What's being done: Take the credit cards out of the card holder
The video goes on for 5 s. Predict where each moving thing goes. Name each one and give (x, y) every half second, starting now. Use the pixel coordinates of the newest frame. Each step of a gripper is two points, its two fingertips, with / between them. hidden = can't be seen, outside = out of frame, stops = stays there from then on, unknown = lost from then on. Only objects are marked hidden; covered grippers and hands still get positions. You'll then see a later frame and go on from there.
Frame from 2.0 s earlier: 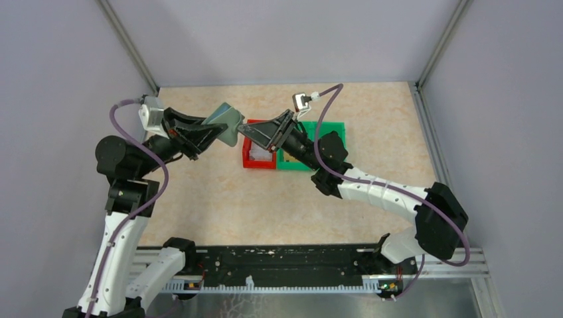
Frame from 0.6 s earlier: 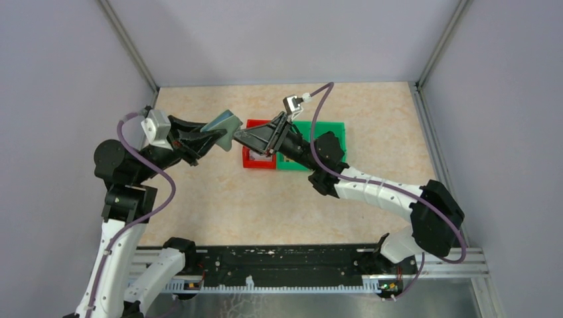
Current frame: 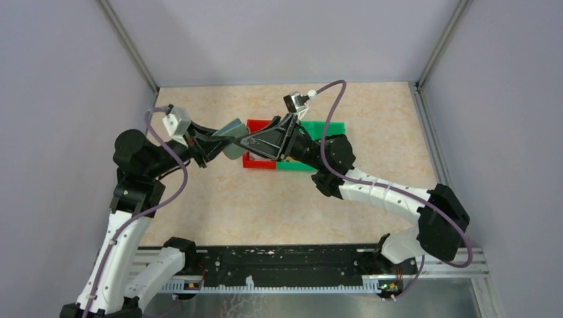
green card holder: (231, 139) (237, 140) (244, 141) (245, 146) (243, 147) (242, 149) (243, 148) (261, 155) (254, 166) (252, 168) (253, 158)
robot's left gripper: (231, 133)/(233, 136) (234, 134)/(236, 136) (240, 133)/(241, 135) (243, 138)/(243, 139) (241, 140)/(240, 142) (240, 140)/(239, 142) (240, 140)/(240, 142) (240, 130)/(239, 146) (238, 142)/(242, 167) (239, 149)/(240, 157) (243, 149)/(243, 149)
robot's right gripper: (240, 140)/(235, 140) (255, 130)/(262, 125) (252, 165)/(269, 143) (251, 158)/(264, 137) (252, 156)/(262, 137) (250, 145)/(257, 130) (262, 128)/(264, 123) (265, 121)/(265, 121) (245, 128)/(246, 127) (231, 139)/(232, 138) (240, 139)/(246, 123)

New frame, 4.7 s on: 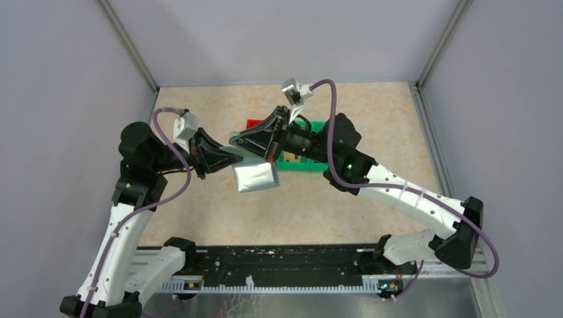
green card holder: (253, 166) (252, 154) (252, 149) (251, 148) (251, 149) (250, 150) (250, 151) (249, 151) (250, 150) (249, 156) (249, 156)
robot's left gripper: (242, 156)/(242, 156) (241, 144)/(241, 144) (239, 143)/(239, 143) (239, 143)/(239, 143) (239, 144)/(239, 144) (238, 145)/(238, 145) (238, 145)/(238, 145) (238, 145)/(238, 145) (238, 146)/(238, 146) (234, 135)/(237, 151) (236, 153)/(238, 174)
robot's right gripper: (230, 138)/(230, 138) (270, 129)/(278, 114) (289, 160)/(292, 149) (286, 164)/(286, 152) (277, 165)/(278, 155) (269, 171)/(268, 159) (268, 176)/(266, 162) (261, 151)/(263, 138) (254, 150)/(253, 146) (254, 149)/(254, 149) (260, 148)/(260, 147)

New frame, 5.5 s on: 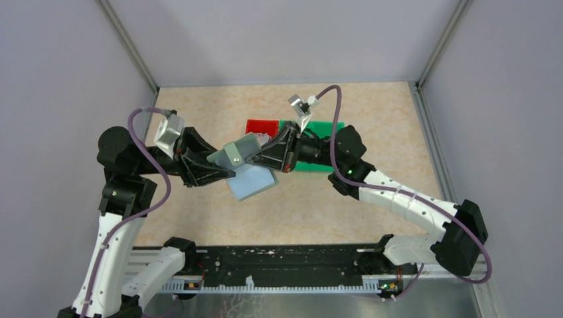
green card holder: (244, 166) (243, 157) (245, 155) (245, 154) (245, 153) (243, 152) (241, 153) (241, 156) (242, 159) (243, 162) (244, 164)
robot's left gripper: (237, 163)/(236, 172) (236, 148)/(236, 148) (238, 150)/(238, 150) (237, 150)/(237, 150) (236, 150)/(236, 150) (236, 151)/(236, 151) (234, 152)/(234, 152) (237, 154)/(237, 154) (237, 155)/(237, 155) stops
robot's right gripper: (246, 158)/(246, 157) (250, 167)/(250, 154) (267, 180)/(266, 172) (267, 183)/(266, 172) (267, 177)/(267, 170) (264, 170)/(264, 167) (259, 164)/(259, 161) (255, 169)/(254, 157) (249, 169)/(248, 159) (262, 184)/(261, 180) (264, 194)/(262, 185)

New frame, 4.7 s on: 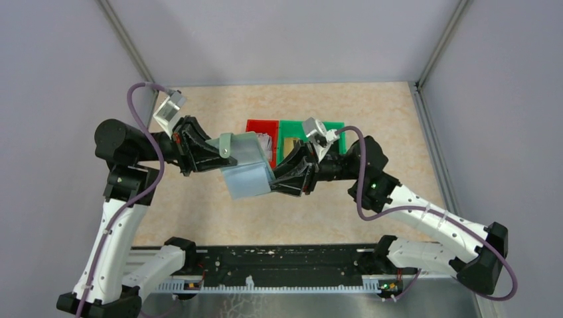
robot's left gripper: (237, 159)/(237, 159) (236, 158)/(236, 158) (235, 155)/(235, 155) (234, 155)/(234, 155) (235, 154)/(235, 154) (236, 154)/(236, 154) (235, 156)/(235, 156) (236, 158)/(236, 158) (237, 159)/(237, 160) (235, 144)/(235, 171) (238, 155)/(237, 170)
robot's right gripper: (262, 186)/(261, 179) (263, 190)/(262, 187) (261, 178)/(261, 177) (258, 176)/(258, 175) (265, 172)/(264, 170) (261, 163)/(261, 161) (254, 162)/(254, 158) (251, 162)/(249, 151) (243, 158)/(243, 157) (259, 146)/(259, 145) (252, 145)/(252, 145)

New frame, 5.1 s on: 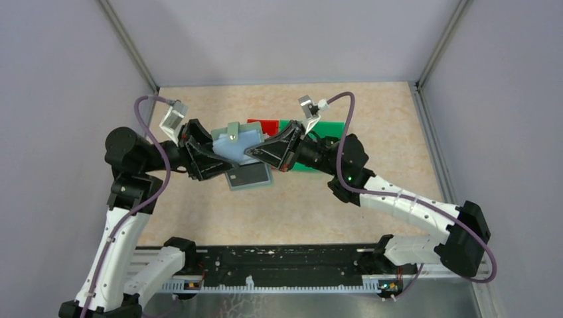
green card holder: (242, 156) (241, 162) (243, 172) (242, 176) (241, 167) (248, 140) (249, 136) (247, 143) (250, 144) (253, 146) (255, 146)
black credit card: (248, 175) (245, 178) (245, 188) (243, 191) (239, 180) (239, 152) (239, 146) (235, 152) (238, 153) (240, 154) (242, 153)
robot's left gripper: (239, 153)/(239, 163) (239, 160)/(239, 160) (241, 171)/(241, 171) (240, 177)/(240, 177) (238, 164)/(238, 191) (241, 150)/(239, 170) (239, 150)/(236, 166) (237, 155)/(236, 158) (239, 155)/(238, 157) (240, 157)/(240, 159) (239, 151)/(237, 161)
robot's right gripper: (245, 149)/(245, 149) (248, 159)/(248, 143) (250, 168)/(246, 141) (240, 178)/(240, 168) (242, 163)/(242, 162) (258, 136)/(258, 135) (259, 134)/(259, 133) (257, 140)/(257, 139) (258, 150)/(256, 137) (259, 146)/(260, 140) (262, 142)/(262, 141)

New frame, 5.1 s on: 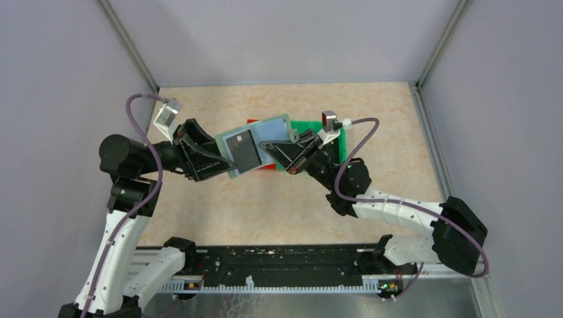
green card holder: (255, 146) (254, 149) (252, 152) (251, 155) (252, 159) (252, 170) (252, 173) (256, 173) stops
black credit card: (243, 152) (241, 155) (238, 159) (237, 162) (238, 165) (238, 174) (238, 176) (243, 176) (245, 176) stops
robot's left gripper: (239, 152)/(237, 162) (238, 156)/(238, 158) (239, 159)/(238, 160) (240, 156)/(240, 158) (241, 167)/(241, 168) (241, 174)/(240, 176) (241, 173)/(241, 175) (240, 169)/(239, 183) (239, 178)/(237, 184) (240, 178)/(237, 183) (239, 178)/(239, 179)
robot's right gripper: (260, 142)/(260, 141) (261, 145)/(261, 145) (253, 152)/(252, 151) (294, 128)/(296, 117) (261, 131)/(271, 107) (258, 170)/(259, 149) (254, 170)/(254, 169) (259, 171)/(259, 171) (262, 169)/(261, 168) (262, 170)/(262, 170) (264, 174)/(261, 164)

